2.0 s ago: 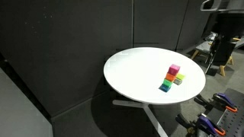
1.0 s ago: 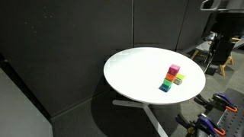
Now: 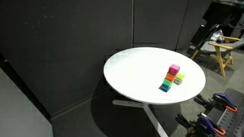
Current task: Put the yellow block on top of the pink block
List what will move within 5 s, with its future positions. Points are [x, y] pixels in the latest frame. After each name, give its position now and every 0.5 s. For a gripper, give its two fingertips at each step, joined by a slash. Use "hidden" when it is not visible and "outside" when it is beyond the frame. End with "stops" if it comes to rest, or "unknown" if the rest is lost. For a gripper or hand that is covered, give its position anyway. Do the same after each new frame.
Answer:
gripper: [197, 50]/[189, 54] [200, 44]/[187, 47] [203, 42]/[189, 44] [201, 41]/[187, 43] [196, 42]/[183, 44] [195, 45]/[183, 47] [194, 46]/[182, 48] [193, 47]/[182, 48] [193, 47]/[182, 49] [196, 48]/[184, 49] [196, 47]/[184, 49]

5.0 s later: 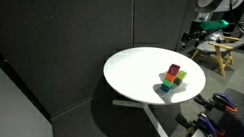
gripper: [196, 47]/[184, 49] [192, 51]/[182, 53] [190, 55]/[181, 58] [190, 59]/[182, 62] [190, 61]/[182, 64] [190, 61]/[182, 64] [189, 62]/[181, 66] [188, 65]/[180, 69] [187, 66]/[180, 69] [187, 67]/[180, 71] [187, 68]/[181, 73]

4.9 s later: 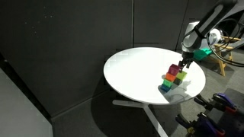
yellow block: [181, 76] [181, 76] [181, 76] [181, 76] [182, 75] [181, 75] [182, 72] [182, 66] [185, 61] [186, 57] [184, 55]
gripper: [187, 68]/[181, 72] [187, 69]/[181, 73] [186, 70]/[180, 74] [186, 71]/[179, 75] [184, 72]/[180, 76] [183, 73]/[180, 76] [183, 70]/[179, 73] [183, 65]/[180, 68] [186, 60]/[182, 62] [187, 57]/[184, 59] [185, 54]/[182, 56]

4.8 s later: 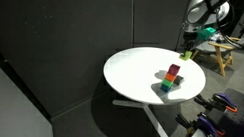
yellow block: [186, 56] [182, 53] [179, 55] [177, 57] [176, 59] [176, 60] [176, 61] [175, 61] stops
gripper: [187, 55]/[183, 57] [183, 52]/[180, 55] [179, 54]/[176, 57] [177, 56]/[174, 59] [177, 59]/[175, 62] [177, 59]/[175, 62] [177, 60]/[174, 63] [176, 60]/[174, 63] [177, 61]/[174, 64] [177, 61]/[174, 64] [178, 59]/[173, 64]

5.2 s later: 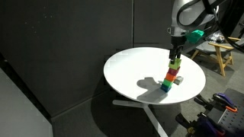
gripper: [179, 58]/[173, 64] [180, 57]/[174, 62] [180, 55]/[174, 60] [182, 54]/[177, 58] [186, 51]/[180, 56] [189, 50]/[181, 54] [190, 47]/[182, 51] [197, 44]/[188, 49] [206, 41]/[198, 46] [210, 40]/[202, 45] [210, 41]/[202, 46]

